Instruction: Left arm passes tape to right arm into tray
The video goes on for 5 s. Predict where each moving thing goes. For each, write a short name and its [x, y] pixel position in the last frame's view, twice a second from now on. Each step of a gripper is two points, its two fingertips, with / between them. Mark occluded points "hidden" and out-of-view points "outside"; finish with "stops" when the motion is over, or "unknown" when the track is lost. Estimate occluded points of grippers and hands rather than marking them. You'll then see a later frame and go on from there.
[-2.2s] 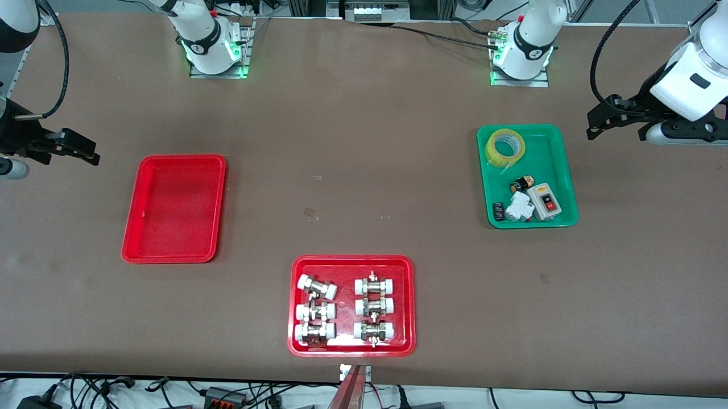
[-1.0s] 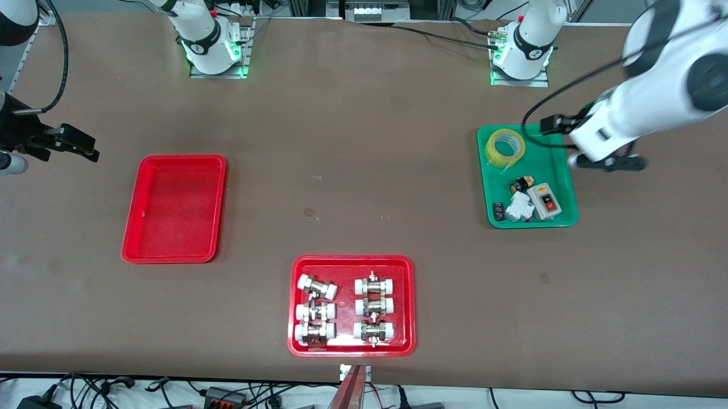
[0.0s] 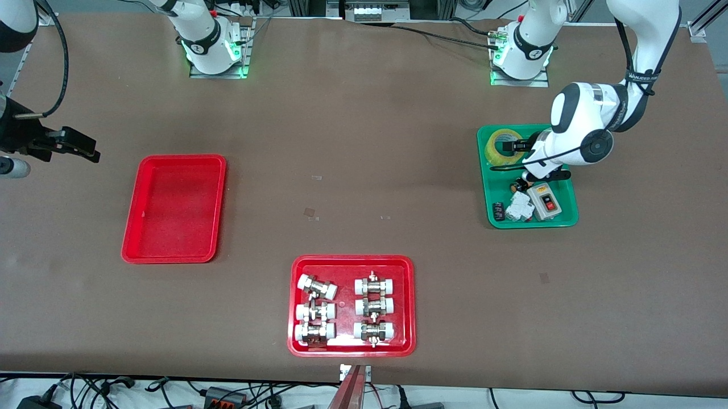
yellow tape roll: [505, 148] [505, 148] [505, 148] [503, 148] [501, 148] [400, 93] [341, 97] [343, 105] [349, 110] stops
robot's left gripper: [506, 146]/[533, 144] [509, 148]/[533, 146] [516, 146]/[522, 145] [518, 145]/[524, 145] [516, 148]/[524, 149] [419, 96]/[427, 99] [363, 97]/[371, 100] [362, 105]/[370, 107] [367, 110]/[375, 112] stops
robot's right gripper: [51, 158]/[96, 159] [41, 159]/[86, 161] [37, 156]/[82, 158] [39, 155]/[84, 157] [44, 158]/[88, 160] [115, 170]/[151, 167] [202, 162]/[227, 151] [267, 142]/[296, 123] [296, 127]/[323, 107] [311, 120]/[339, 98] [320, 117]/[349, 95]

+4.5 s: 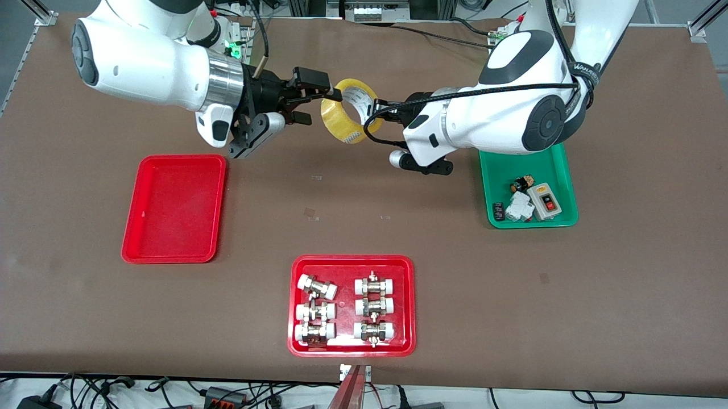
yellow tape roll: [349, 110] [350, 111] [351, 112] [351, 113] [351, 114] [313, 152] [249, 178] [183, 200] [178, 203] [179, 203] [170, 202]
robot's left gripper: [368, 111]/[376, 113] [369, 111]/[377, 113] [370, 111]/[377, 113] [370, 111]/[378, 112] [373, 106]/[392, 111] [456, 132]/[491, 137] [533, 160]/[569, 177] [593, 149]/[638, 168] [582, 118]/[632, 127] [575, 123]/[625, 130] [585, 132]/[633, 135]
robot's right gripper: [312, 119]/[340, 97] [320, 118]/[349, 96] [323, 118]/[349, 99] [331, 115]/[348, 103] [331, 115]/[348, 104] [298, 152]/[314, 145] [175, 198]/[183, 201] [160, 200]/[164, 202] [167, 202]/[170, 203] [164, 202]/[169, 203] [153, 207]/[168, 204]

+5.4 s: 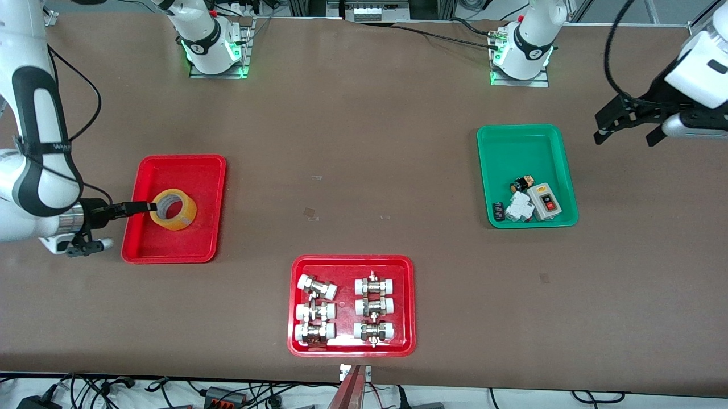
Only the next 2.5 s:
robot's left gripper: [597, 140]/[646, 142] [607, 129]/[655, 130] [607, 126]/[655, 127] [608, 127]/[656, 128] [605, 125]/[653, 126] [598, 124]/[646, 126]
robot's right gripper: [130, 212]/[153, 207] [73, 194]/[111, 193] [24, 183]/[69, 184] [20, 194]/[67, 197] [19, 172]/[66, 174] [34, 149]/[79, 151]

